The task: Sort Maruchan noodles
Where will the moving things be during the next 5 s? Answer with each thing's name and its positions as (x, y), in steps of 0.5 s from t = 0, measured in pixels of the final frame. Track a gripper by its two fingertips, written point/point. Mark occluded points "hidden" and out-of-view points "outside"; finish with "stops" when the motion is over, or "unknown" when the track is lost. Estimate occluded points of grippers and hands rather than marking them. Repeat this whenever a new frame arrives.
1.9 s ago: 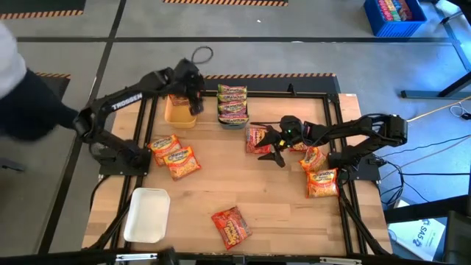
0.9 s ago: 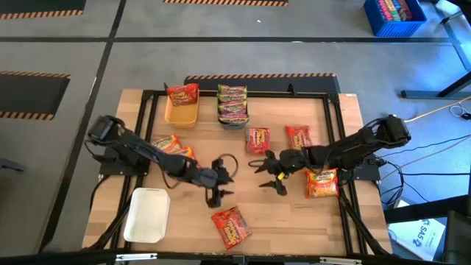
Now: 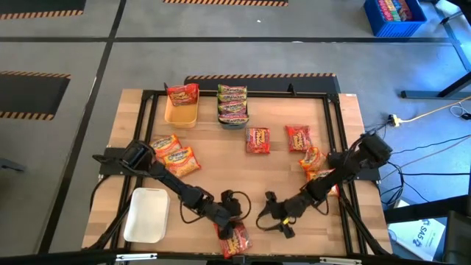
red Maruchan noodle packet: (233, 238) (231, 235) (234, 215) (239, 210) (242, 206) (245, 208) (248, 211) stops
robot's left gripper: (240, 214)/(240, 225) (235, 228)/(234, 240) (234, 213)/(235, 224) (240, 216)/(239, 227) (233, 216)/(234, 227) (230, 201)/(233, 211) (233, 198)/(237, 212) (238, 190)/(243, 204) (238, 190)/(244, 202) (245, 202)/(250, 213) (242, 202)/(246, 213)
robot's right gripper: (264, 229)/(259, 216) (258, 236)/(252, 222) (254, 230)/(249, 216) (249, 217)/(247, 203) (246, 201)/(246, 188) (254, 212)/(253, 199) (263, 218)/(261, 204) (263, 222)/(260, 208) (259, 218)/(258, 205) stops

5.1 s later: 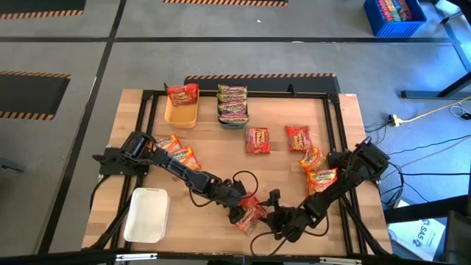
red Maruchan noodle packet: (249, 213) (250, 209) (252, 205) (253, 200) (253, 200) (253, 200) (253, 200) (253, 200) (252, 201) (252, 201) (250, 197)
robot's left gripper: (240, 201)/(245, 212) (231, 211)/(233, 225) (227, 217)/(230, 230) (228, 190)/(234, 202) (229, 198)/(234, 211) (233, 198)/(238, 212) (234, 199)/(237, 212) (237, 198)/(240, 211) (238, 196)/(241, 209) (241, 198)/(244, 211) (238, 199)/(240, 212)
robot's right gripper: (258, 217)/(257, 204) (263, 214)/(262, 201) (261, 211)/(261, 198) (264, 207)/(264, 194) (272, 203)/(273, 189) (271, 203)/(272, 191) (267, 206)/(269, 196) (264, 201)/(268, 193) (259, 206)/(261, 198) (254, 208)/(253, 200) (253, 204)/(253, 200)

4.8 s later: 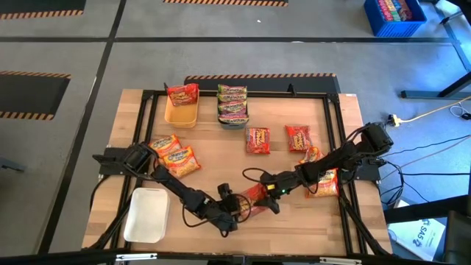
red Maruchan noodle packet: (252, 201) (248, 191) (249, 183) (245, 176) (235, 168) (226, 161) (200, 128) (186, 105) (186, 98) stops
robot's left gripper: (241, 198)/(244, 211) (233, 196)/(235, 210) (240, 174)/(242, 189) (243, 171)/(244, 185) (243, 177)/(243, 183) (226, 164)/(227, 169) (190, 126)/(192, 132) (179, 104)/(180, 110) (180, 97)/(181, 102) (187, 100)/(188, 104) (185, 99)/(186, 104)
robot's right gripper: (253, 206)/(253, 198) (253, 197)/(253, 192) (249, 185)/(249, 180) (247, 180)/(247, 175) (247, 182)/(247, 176) (252, 185)/(252, 169) (253, 181)/(254, 166) (252, 170)/(254, 155) (251, 161)/(252, 146) (250, 154)/(251, 140) (250, 153)/(251, 139)

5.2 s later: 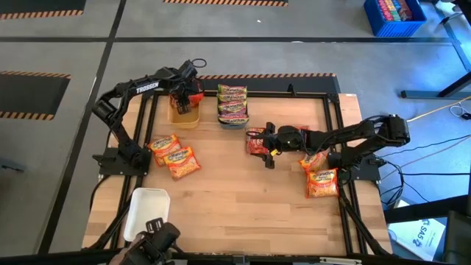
red Maruchan noodle packet: (258, 141) (258, 141) (258, 141) (258, 141) (258, 141) (258, 141) (258, 141) (258, 141) (258, 141) (257, 141) (254, 161)
robot's left gripper: (183, 97)/(185, 103) (184, 95)/(186, 103) (191, 92)/(193, 100) (194, 104)/(196, 113) (186, 110)/(189, 118) (178, 100)/(183, 108) (187, 99)/(192, 107) (215, 111)/(220, 119) (230, 141)/(233, 150) (231, 158)/(233, 166) (231, 164)/(233, 173)
robot's right gripper: (250, 153)/(251, 139) (250, 153)/(251, 139) (250, 153)/(251, 139) (251, 153)/(252, 139) (251, 152)/(252, 138) (251, 152)/(253, 138) (251, 153)/(253, 139) (255, 149)/(259, 135) (260, 136)/(262, 133) (257, 138)/(257, 137) (252, 157)/(252, 157)

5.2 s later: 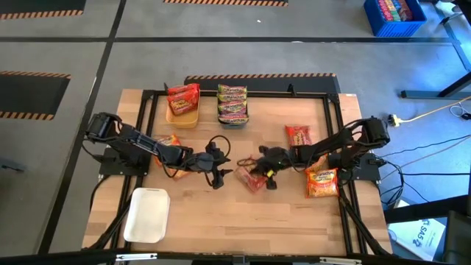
robot's left gripper: (231, 162)/(233, 171) (231, 161)/(234, 170) (234, 163)/(237, 172) (234, 176)/(236, 185) (235, 176)/(237, 185) (235, 176)/(236, 185) (235, 176)/(236, 185) (233, 175)/(235, 184) (234, 174)/(236, 182) (237, 170)/(239, 179) (238, 171)/(240, 180)
robot's right gripper: (251, 173)/(251, 173) (262, 195)/(262, 195) (264, 192)/(264, 192) (265, 176)/(265, 176) (262, 159)/(262, 159) (269, 169)/(270, 165) (262, 173)/(267, 165) (257, 176)/(262, 169) (253, 174)/(257, 167) (250, 175)/(253, 167) (251, 174)/(251, 171)

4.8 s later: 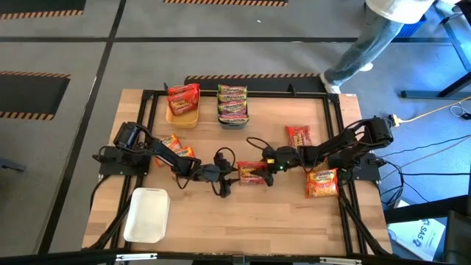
red Maruchan noodle packet: (252, 172) (251, 175) (251, 176) (251, 177) (251, 177) (247, 173) (229, 153) (200, 119) (187, 104) (185, 105) (183, 107)
robot's left gripper: (238, 171)/(240, 179) (234, 170)/(236, 180) (245, 170)/(245, 184) (245, 167)/(246, 180) (244, 169)/(244, 179) (242, 172)/(243, 178) (219, 153)/(220, 160) (189, 121)/(192, 127) (177, 104)/(179, 110) (179, 105)/(181, 110) (180, 101)/(183, 107)
robot's right gripper: (250, 173)/(252, 167) (251, 176)/(251, 171) (249, 179)/(249, 175) (248, 179)/(248, 175) (248, 179)/(248, 174) (249, 183)/(249, 173) (262, 180)/(262, 168) (262, 178)/(262, 166) (260, 175)/(260, 162) stops

